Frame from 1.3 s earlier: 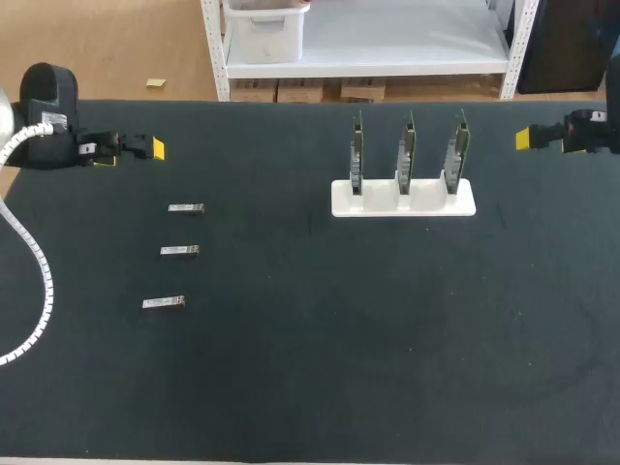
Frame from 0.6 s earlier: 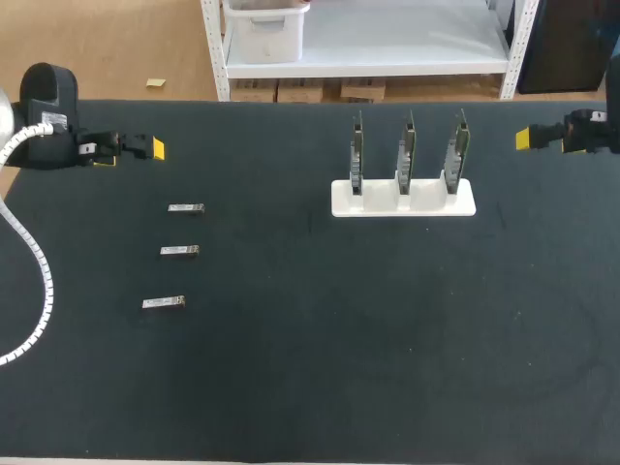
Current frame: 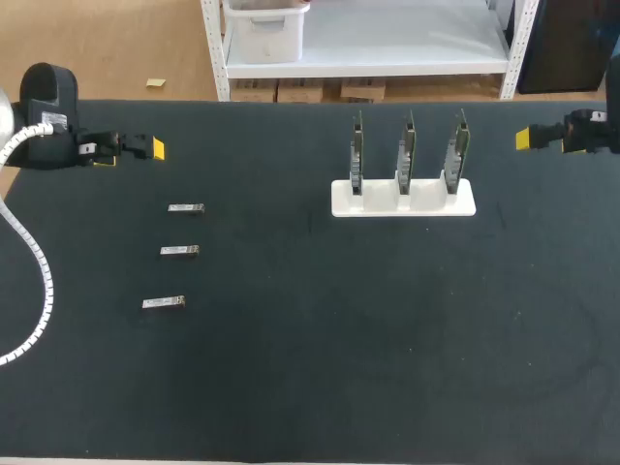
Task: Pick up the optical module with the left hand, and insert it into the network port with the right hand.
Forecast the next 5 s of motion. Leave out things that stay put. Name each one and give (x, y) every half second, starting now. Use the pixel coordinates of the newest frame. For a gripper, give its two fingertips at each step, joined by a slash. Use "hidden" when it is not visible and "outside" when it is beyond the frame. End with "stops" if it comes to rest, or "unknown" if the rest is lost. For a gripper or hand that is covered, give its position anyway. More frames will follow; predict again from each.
robot's left gripper: (113, 160)/(158, 154) (113, 160)/(158, 154) (107, 148)/(152, 151) (121, 115)/(155, 137) (147, 129)/(160, 165) (163, 154)/(162, 191) (172, 167)/(168, 206) (173, 179)/(168, 219) (176, 186)/(170, 227) (175, 189)/(170, 230) (174, 194)/(169, 234)

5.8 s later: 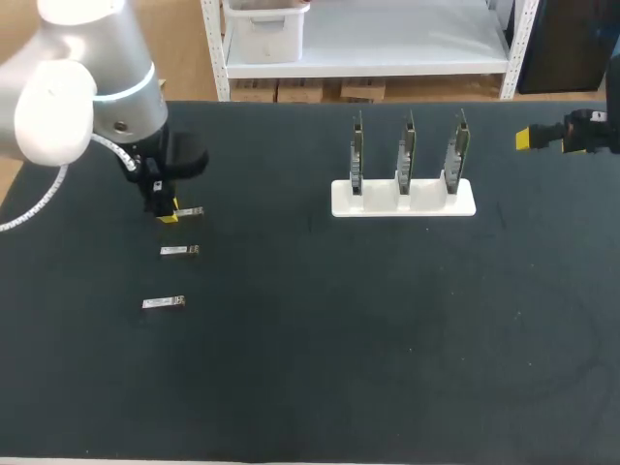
silver optical module: (186, 212) (183, 183) (174, 88) (208, 23) (278, 19) (323, 29) (338, 48) (354, 66) (366, 83) (363, 90) (360, 93)
robot's left gripper: (171, 214)/(170, 220) (170, 196)/(171, 201) (161, 101)/(165, 104) (201, 36)/(205, 38) (274, 32)/(277, 36) (321, 49)/(322, 53) (351, 81)/(352, 86) (365, 92)/(366, 97) (364, 99)/(365, 102) (361, 105)/(362, 109) (358, 108)/(359, 112)

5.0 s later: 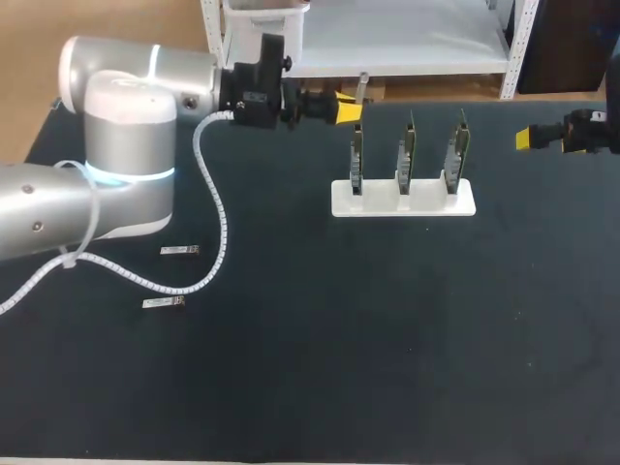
robot's right gripper: (521, 146)/(564, 149) (521, 146)/(564, 149) (521, 146)/(564, 149) (521, 146)/(564, 149) (521, 142)/(564, 144) (511, 91)/(547, 72) (455, 99)/(471, 68) (431, 109)/(424, 75) (414, 110)/(396, 85) (403, 102)/(385, 79) (389, 104)/(376, 79)

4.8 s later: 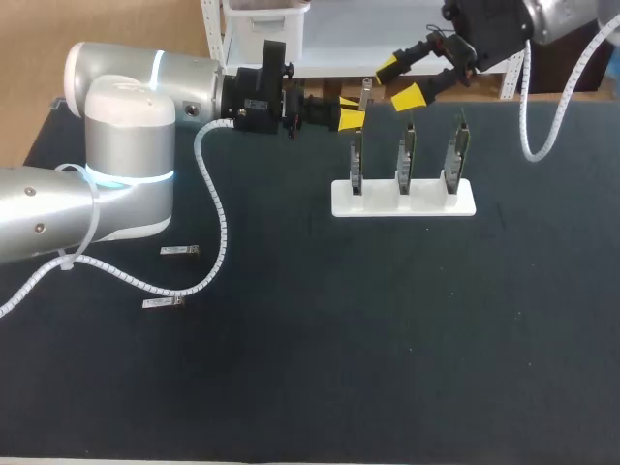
robot's left gripper: (362, 114)/(362, 118) (362, 114)/(362, 118) (362, 114)/(362, 118) (362, 114)/(362, 118) (362, 114)/(362, 118) (362, 114)/(362, 118) (362, 115)/(363, 119) (360, 103)/(363, 128) (347, 102)/(351, 133) (343, 114)/(345, 145) (344, 123)/(346, 153)
robot's right gripper: (394, 105)/(378, 81) (384, 105)/(373, 78) (373, 108)/(364, 79) (366, 109)/(357, 80) (364, 108)/(356, 80) (362, 100)/(359, 86) (362, 94)/(361, 90) (366, 93)/(365, 88) (369, 92)/(368, 87) stops

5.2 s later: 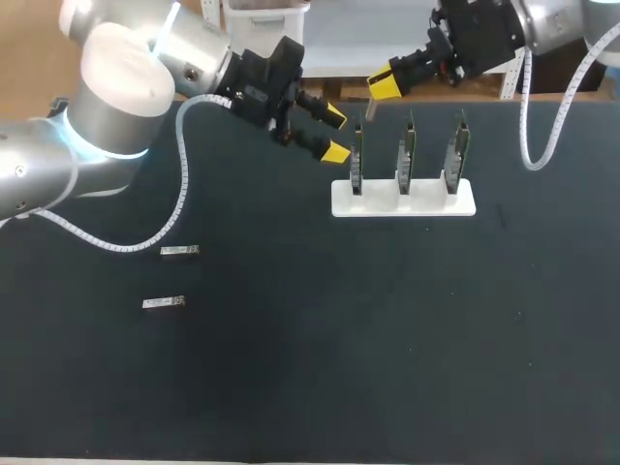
silver optical module: (374, 101) (374, 101) (372, 102) (371, 103) (370, 104) (369, 104) (366, 103) (362, 104) (361, 106) stops
robot's left gripper: (343, 125)/(345, 156) (343, 127)/(345, 158) (343, 133)/(344, 164) (343, 139)/(343, 170) stops
robot's right gripper: (372, 93)/(371, 88) (372, 94)/(371, 89) (371, 95)/(369, 90) (369, 95)/(368, 90) (368, 96)/(366, 91) (369, 96)/(367, 91) (368, 93)/(367, 87) (360, 95)/(358, 89) (359, 101)/(358, 95) (359, 100)/(358, 94) (359, 106)/(357, 100)

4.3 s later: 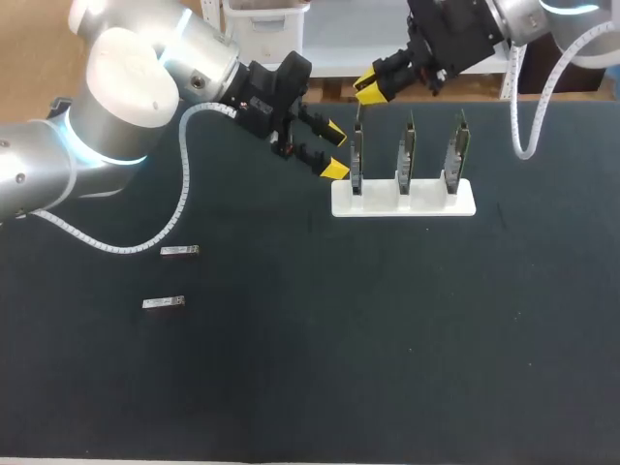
silver optical module: (361, 106) (360, 109) (359, 113) (359, 117) (359, 123) (358, 129) (358, 132) (357, 135) (357, 136) stops
robot's right gripper: (360, 98)/(358, 92) (359, 104)/(358, 98) (355, 108)/(354, 102) (354, 110)/(353, 104) (355, 116)/(354, 110) (353, 123)/(350, 104) (367, 109)/(358, 78) (360, 109)/(358, 104) (353, 115)/(353, 114) stops

